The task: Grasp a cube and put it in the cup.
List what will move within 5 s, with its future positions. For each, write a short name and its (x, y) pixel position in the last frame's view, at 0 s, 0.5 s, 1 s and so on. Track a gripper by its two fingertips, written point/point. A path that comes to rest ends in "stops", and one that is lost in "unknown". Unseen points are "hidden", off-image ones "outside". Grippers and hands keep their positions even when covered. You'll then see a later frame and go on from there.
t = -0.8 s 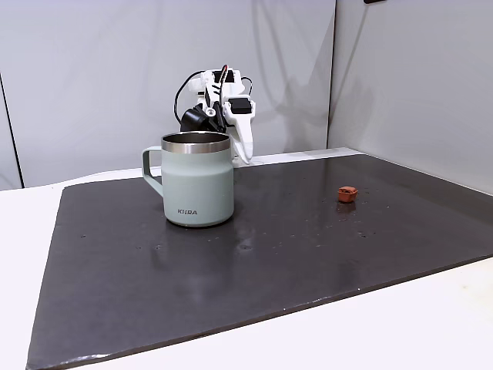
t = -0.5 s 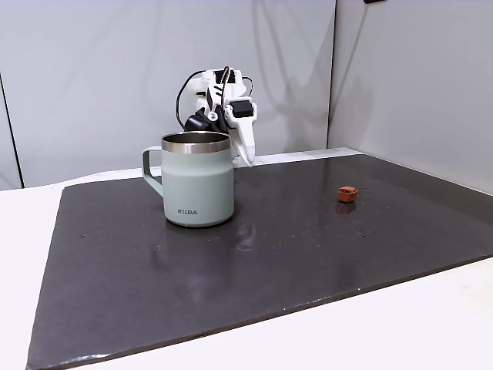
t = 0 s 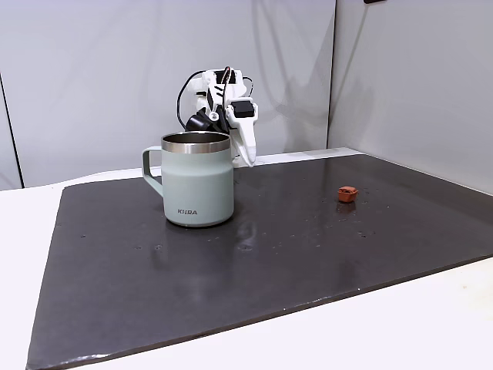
white robot gripper: (250, 166)/(253, 163) (264, 144)/(267, 140) (286, 129)/(289, 126) (316, 133)/(320, 130) (332, 143)/(338, 140) (339, 152)/(346, 150) (339, 164)/(352, 164) (336, 177)/(357, 180) (333, 190)/(363, 197) (339, 194)/(363, 201) (338, 195)/(354, 200)

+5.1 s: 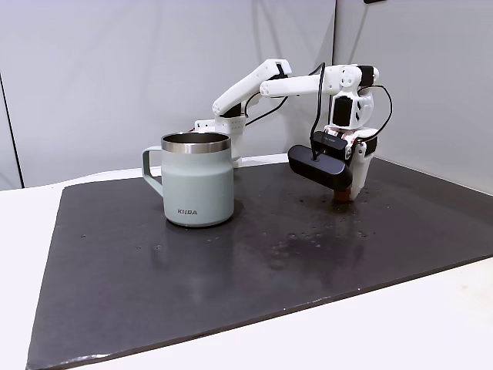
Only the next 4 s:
small red-orange cube: (343, 193) (349, 164) (336, 116) (296, 85) (213, 79) hidden hidden hidden hidden
white robot gripper: (337, 195)/(352, 200) (342, 166)/(360, 170) (330, 118)/(349, 119) (291, 88)/(307, 85) (213, 82)/(218, 79) (185, 91)/(185, 89) (190, 109)/(190, 109) (196, 126)/(195, 129) (206, 123)/(211, 118)

